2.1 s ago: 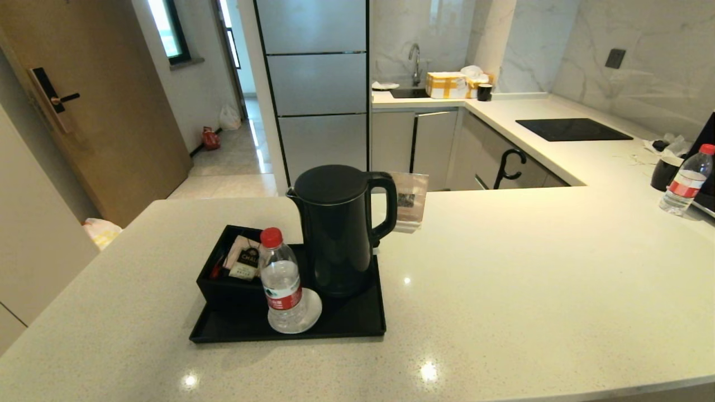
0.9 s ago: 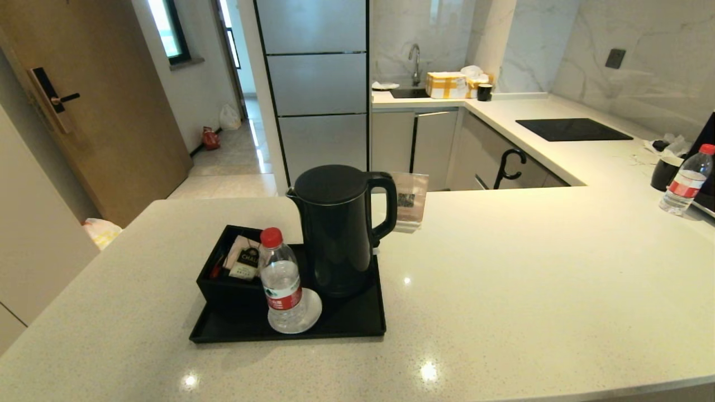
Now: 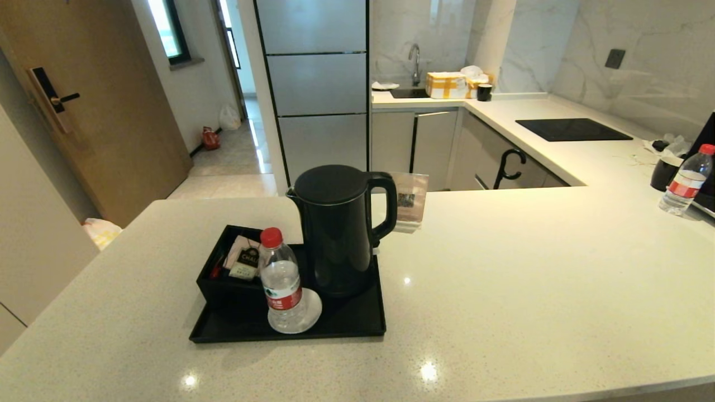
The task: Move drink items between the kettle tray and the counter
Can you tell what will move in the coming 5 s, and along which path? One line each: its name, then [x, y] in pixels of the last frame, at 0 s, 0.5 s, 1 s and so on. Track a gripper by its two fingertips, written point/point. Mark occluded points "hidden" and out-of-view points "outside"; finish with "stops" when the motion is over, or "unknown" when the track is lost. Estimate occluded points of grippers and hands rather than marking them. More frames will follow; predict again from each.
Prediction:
pink and black tea packet: [245, 258] [245, 258] [245, 258] [245, 258] [245, 258] [245, 258] [245, 258] [245, 259] [245, 258] [242, 252] [215, 238]
robot's left gripper: outside [53, 294]/[57, 294] [167, 259]/[169, 260] [195, 255]/[222, 259] [202, 249]/[240, 255] [216, 244]/[256, 251] [221, 248]/[262, 255] [227, 250]/[260, 255] [242, 253]/[243, 253] [239, 247]/[241, 247] [222, 229]/[223, 229]

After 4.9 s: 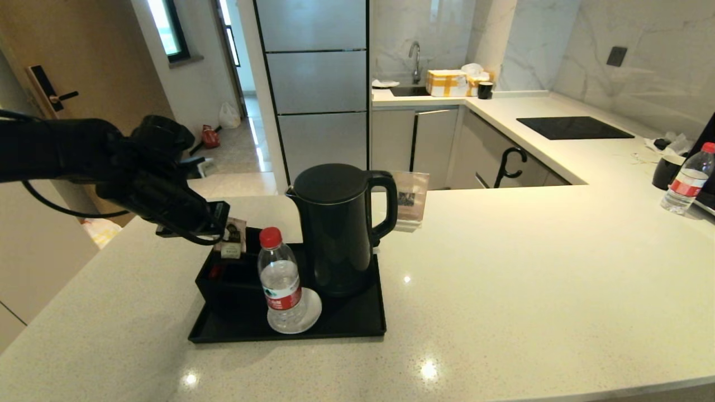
pink and black tea packet: [231, 238] [113, 246] [68, 295] [102, 305] [125, 325] stops
robot's left gripper: [226, 233]/[228, 233] [102, 237]/[105, 236] [54, 287]/[57, 286] [92, 295]/[100, 292] [96, 297]/[136, 284] [109, 267]/[123, 262] [43, 257]/[45, 256] outside outside outside outside

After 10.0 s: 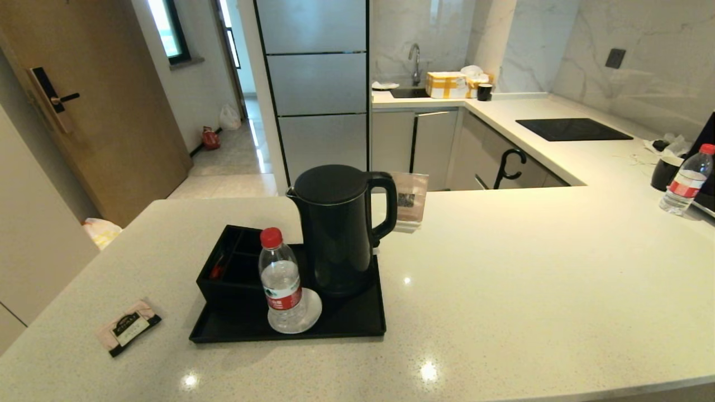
robot's right gripper: outside outside [620, 302]/[621, 302] [496, 248]/[497, 248] [451, 225]/[452, 225] [403, 220]/[424, 215] [383, 222]/[415, 214] [375, 216]/[412, 209] [373, 208]/[413, 203] stops

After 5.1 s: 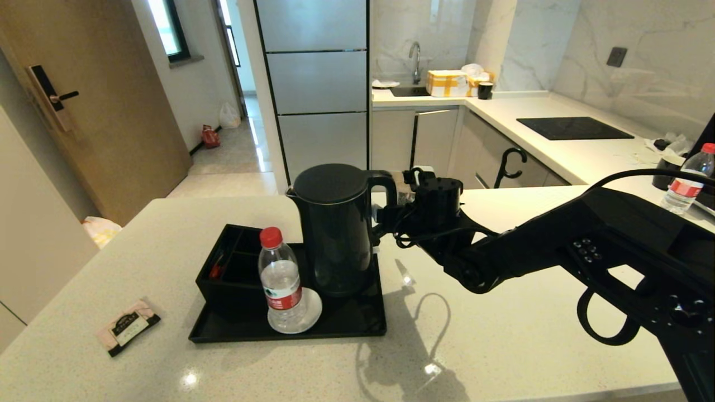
black electric kettle: [340, 229] [340, 229] [343, 227] [347, 221] [356, 207] [379, 189] [408, 175] [463, 189] [466, 212] stops
robot's right gripper: [369, 204]/[411, 202] [372, 203]/[409, 201] [386, 204]/[394, 204] [387, 201]/[395, 201] [386, 192]/[394, 192] [403, 176]/[412, 176] [449, 159]/[458, 160] [507, 177]/[517, 178] [507, 196]/[516, 197] [497, 200]/[521, 202] [500, 201]/[536, 205]

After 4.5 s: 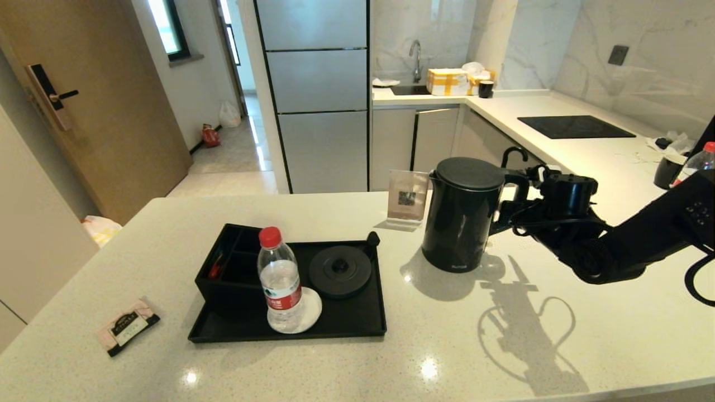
robot's right gripper: [497, 200]/[522, 202] [501, 202]/[538, 205] [511, 204]/[553, 208] [543, 213]/[582, 218] outside outside outside outside outside outside outside

